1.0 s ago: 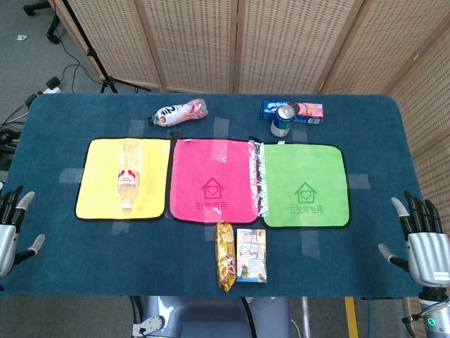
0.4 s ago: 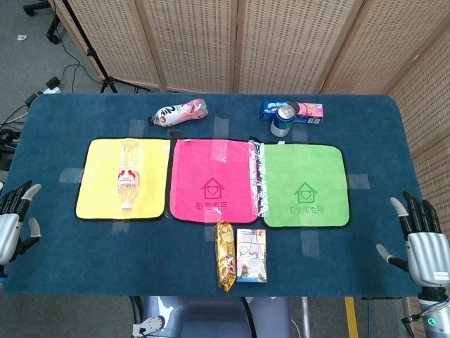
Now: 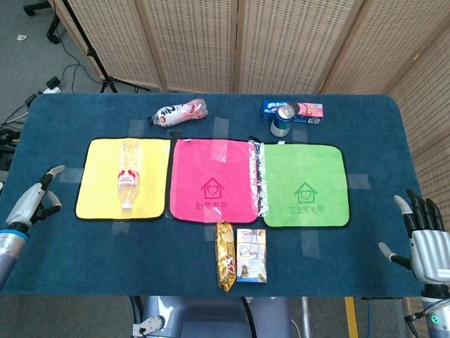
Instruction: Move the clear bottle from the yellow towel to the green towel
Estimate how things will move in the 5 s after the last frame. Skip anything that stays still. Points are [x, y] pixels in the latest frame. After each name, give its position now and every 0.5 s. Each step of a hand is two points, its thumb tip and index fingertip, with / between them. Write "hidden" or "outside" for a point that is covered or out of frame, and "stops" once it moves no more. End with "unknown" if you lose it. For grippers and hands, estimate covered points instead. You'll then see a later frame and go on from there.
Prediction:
clear plastic bottle with red label: [129, 174] [129, 174] [129, 174] [140, 175] [168, 178] [201, 183] [213, 185] stops
left robot hand: [49, 192]/[63, 167] [77, 176]/[87, 155] [99, 170]/[106, 150] [124, 169]/[128, 150] [155, 171]/[160, 152] [189, 175]/[194, 156] [199, 171]/[197, 147] [158, 176]/[140, 132] [77, 205]/[56, 153] [45, 226]/[21, 174] [41, 226]/[16, 173]
right robot hand: [380, 244]/[395, 196] [383, 242]/[399, 195] [384, 242]/[402, 194] [385, 241]/[403, 193] [387, 240]/[407, 192] [389, 239]/[409, 191] [389, 240]/[409, 192] [386, 242]/[405, 193] [382, 242]/[400, 194] [358, 236]/[365, 190] [288, 213]/[268, 186]

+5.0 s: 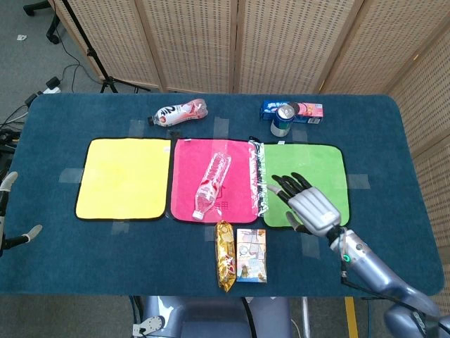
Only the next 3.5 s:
clear plastic bottle with red label: [212, 184] [212, 184] [212, 184] [213, 183] [240, 181] [279, 182] [311, 179] [304, 181]
left robot hand: [41, 226]/[16, 173] [39, 224]/[12, 171] [37, 223]/[11, 170] [41, 223]/[16, 170] [45, 224]/[23, 171] [51, 226]/[32, 173] [58, 227]/[41, 175] [56, 229]/[39, 175]
right robot hand: [288, 213]/[268, 186] [191, 190]/[184, 182] [183, 187]/[172, 177] [195, 188]/[187, 178] [225, 185]/[218, 175] [266, 180]/[259, 170] [291, 183]/[285, 173] [301, 190]/[285, 156]

